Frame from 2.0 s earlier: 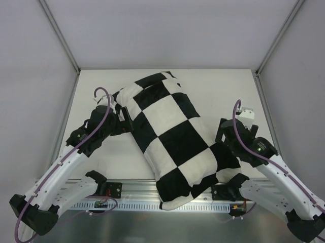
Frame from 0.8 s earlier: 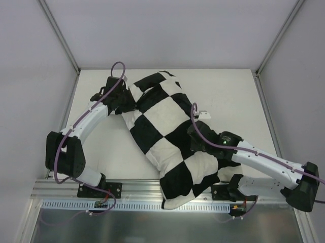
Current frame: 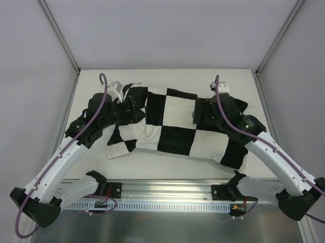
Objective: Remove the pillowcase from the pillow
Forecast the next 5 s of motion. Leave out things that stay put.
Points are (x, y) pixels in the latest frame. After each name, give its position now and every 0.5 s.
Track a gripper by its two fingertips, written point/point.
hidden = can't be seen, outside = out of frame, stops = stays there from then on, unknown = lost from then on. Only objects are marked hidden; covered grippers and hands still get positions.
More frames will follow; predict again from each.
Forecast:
robot's left gripper: (133, 116)/(146, 114) (136, 117)/(145, 115) (137, 121)/(137, 121) (135, 127)/(135, 126) (135, 127)/(135, 127) (133, 126)/(133, 126) (131, 129)/(131, 128) (129, 129)/(129, 128) (124, 133)/(124, 133) (124, 133)/(124, 133) (130, 132)/(130, 132)
robot's right gripper: (194, 114)/(213, 114) (177, 126)/(193, 123) (194, 125)/(204, 125) (146, 123)/(164, 117) (163, 123)/(163, 123) (188, 124)/(188, 124) (150, 123)/(165, 118) (134, 129)/(149, 120) (136, 128)/(152, 120) (145, 124)/(145, 123) (164, 120)/(165, 120)

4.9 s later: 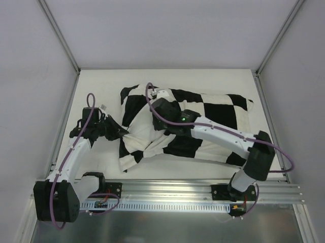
robot's left gripper: (127, 133)/(127, 132) (129, 134)/(130, 134) (130, 135)/(130, 135) stops
robot's right gripper: (155, 122)/(155, 122) (189, 108)/(189, 108) (143, 130)/(157, 123) (134, 136)/(148, 125) (145, 128)/(145, 128) (146, 127)/(147, 127) (142, 123)/(142, 123) (132, 125)/(145, 118) (139, 142)/(152, 129) (143, 142)/(154, 128) (150, 132)/(151, 131)

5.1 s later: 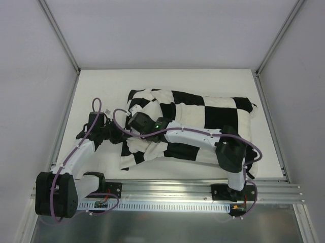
black and white checkered pillowcase: (189, 129) (190, 128) (190, 127) (190, 127) (189, 126) (192, 126) (194, 125) (196, 124) (197, 124) (199, 124) (203, 122)
white pillow: (188, 128) (189, 127) (190, 126) (190, 126) (189, 125) (192, 125) (194, 124) (196, 124) (197, 123) (199, 123) (203, 122)
robot's left gripper: (131, 136)/(131, 136) (138, 136)/(138, 135) (132, 141)/(143, 133) (130, 138)/(141, 131) (130, 135)/(142, 130) (132, 135)/(146, 132) (134, 139)/(147, 134) (137, 137)/(151, 133) (138, 133)/(150, 129) (143, 130)/(144, 130) (146, 131)/(149, 129)
robot's right gripper: (151, 130)/(151, 130) (152, 125)/(153, 125) (152, 122)/(152, 122) (150, 120)/(150, 120) (150, 118)/(151, 118) (153, 116)/(153, 116) (158, 116)/(159, 116) (160, 116)/(161, 115) (160, 116)/(160, 115) (162, 116)/(163, 116) (170, 115)/(171, 115)

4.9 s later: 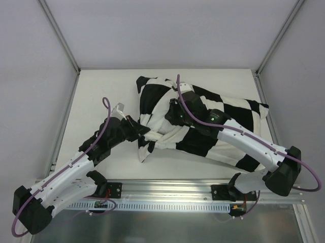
black and white checkered pillowcase: (202, 123) (210, 122) (210, 122) (209, 125) (209, 128) (207, 135) (212, 140) (215, 144) stops
white pillow: (202, 122) (209, 122) (209, 121) (208, 124) (207, 128) (206, 136) (210, 140) stops
robot's left gripper: (147, 130)/(147, 130) (141, 138)/(141, 138) (136, 135)/(143, 133) (144, 123)/(154, 120) (146, 122)/(146, 122) (141, 127)/(145, 125) (148, 118)/(160, 120) (150, 137)/(161, 142) (147, 131)/(147, 131) (150, 129)/(151, 129) (147, 124)/(148, 124)
robot's right gripper: (167, 115)/(168, 115) (179, 108)/(180, 108) (178, 109)/(179, 109) (174, 113)/(175, 113) (175, 123)/(176, 123) (177, 148)/(177, 148) (180, 159)/(180, 158) (178, 154)/(178, 153) (187, 151)/(188, 150) (196, 151)/(197, 151) (172, 149)/(184, 134)

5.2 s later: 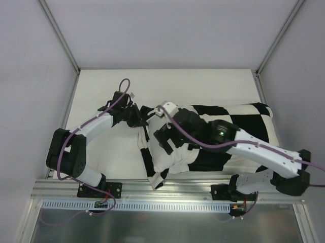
black and white checkered pillowcase: (213, 141) (213, 141) (214, 141) (218, 137) stops
white pillow: (211, 140) (211, 140) (211, 139) (210, 134) (211, 130) (210, 133) (210, 134) (209, 134) (209, 135) (207, 136) (204, 137)
robot's left gripper: (147, 124)/(147, 124) (147, 124)/(147, 124) (146, 125)/(146, 125) (151, 126)/(151, 126) (144, 121)/(152, 116) (130, 114)/(142, 106) (142, 126)/(153, 116) (144, 128)/(151, 116) (143, 124)/(147, 112) (151, 123)/(156, 111) (149, 118)/(149, 118)
robot's right gripper: (160, 144)/(174, 129) (150, 146)/(160, 130) (159, 134)/(159, 133) (172, 122)/(172, 121) (177, 113)/(178, 112) (158, 121)/(158, 120) (156, 122)/(157, 121) (155, 124)/(156, 124) (154, 126)/(155, 125) (154, 128)/(155, 128) (159, 121)/(176, 113)

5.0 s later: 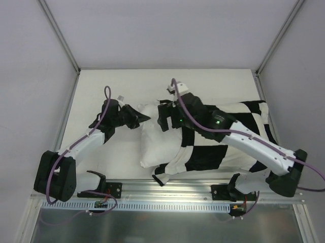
black and white checkered pillowcase: (218, 139) (189, 133) (177, 131) (177, 131) (178, 132) (181, 131) (183, 129) (183, 128) (181, 135) (184, 138) (196, 142)
white pillow: (204, 137) (172, 132) (162, 131) (161, 131) (160, 132) (158, 131) (158, 129) (153, 126) (154, 133) (160, 134) (181, 141)
robot's left gripper: (149, 118)/(149, 118) (115, 113)/(115, 112) (107, 112)/(107, 111) (103, 114)/(103, 113) (99, 113)/(99, 112) (94, 110)/(94, 109) (91, 109)/(91, 108) (86, 102)/(86, 102) (91, 112)/(91, 111) (102, 110)/(102, 110) (125, 122)/(125, 121)
robot's right gripper: (159, 121)/(176, 113) (222, 124)/(240, 130) (213, 138)/(218, 143) (226, 137)/(226, 137) (231, 134)/(232, 134) (240, 135)/(240, 135) (259, 127)/(259, 127) (254, 140)/(254, 140) (250, 137)/(251, 139) (192, 108)/(210, 108) (143, 103)/(160, 97)

